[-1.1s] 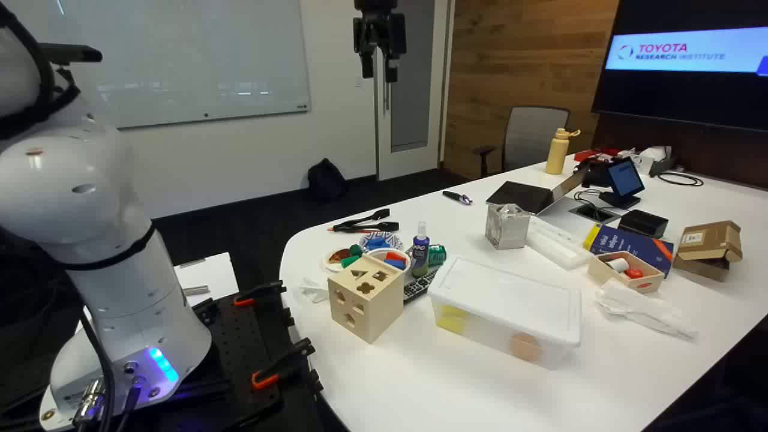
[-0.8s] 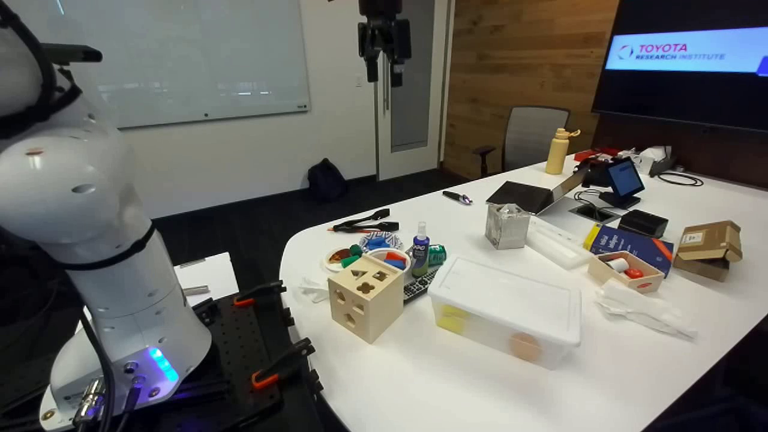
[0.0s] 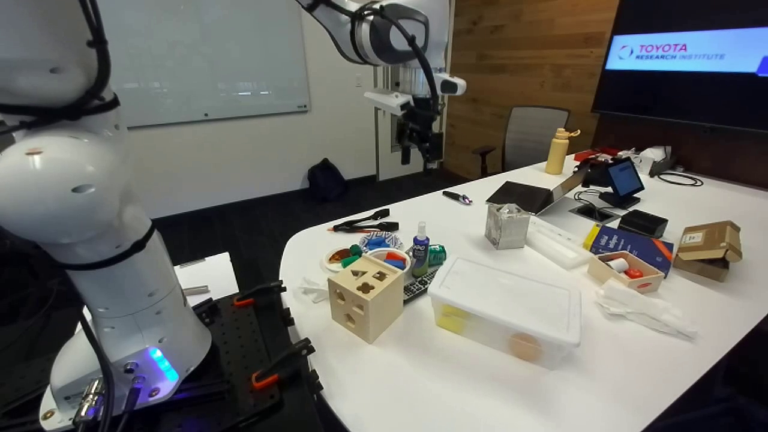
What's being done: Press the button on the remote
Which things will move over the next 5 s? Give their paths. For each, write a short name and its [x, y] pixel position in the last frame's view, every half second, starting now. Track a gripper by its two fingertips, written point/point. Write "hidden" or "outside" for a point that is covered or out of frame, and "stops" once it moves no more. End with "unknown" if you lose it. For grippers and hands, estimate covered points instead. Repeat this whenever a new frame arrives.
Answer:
gripper: [427, 177]/[407, 165] [432, 224]/[414, 208] [422, 250]/[407, 232] [419, 267]/[410, 256] [417, 272]/[417, 271] [428, 276]/[428, 276] [430, 280]/[429, 280] stops

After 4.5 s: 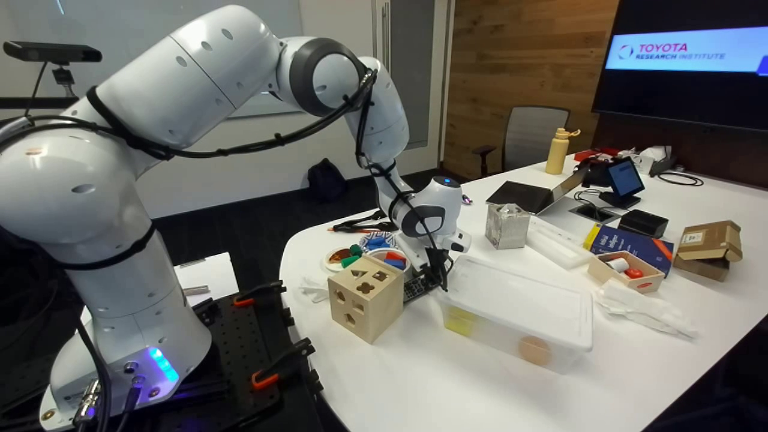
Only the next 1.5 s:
gripper: [429, 290]/[429, 289] [431, 283]/[431, 283] [434, 260]/[434, 260] [434, 240]/[429, 235]

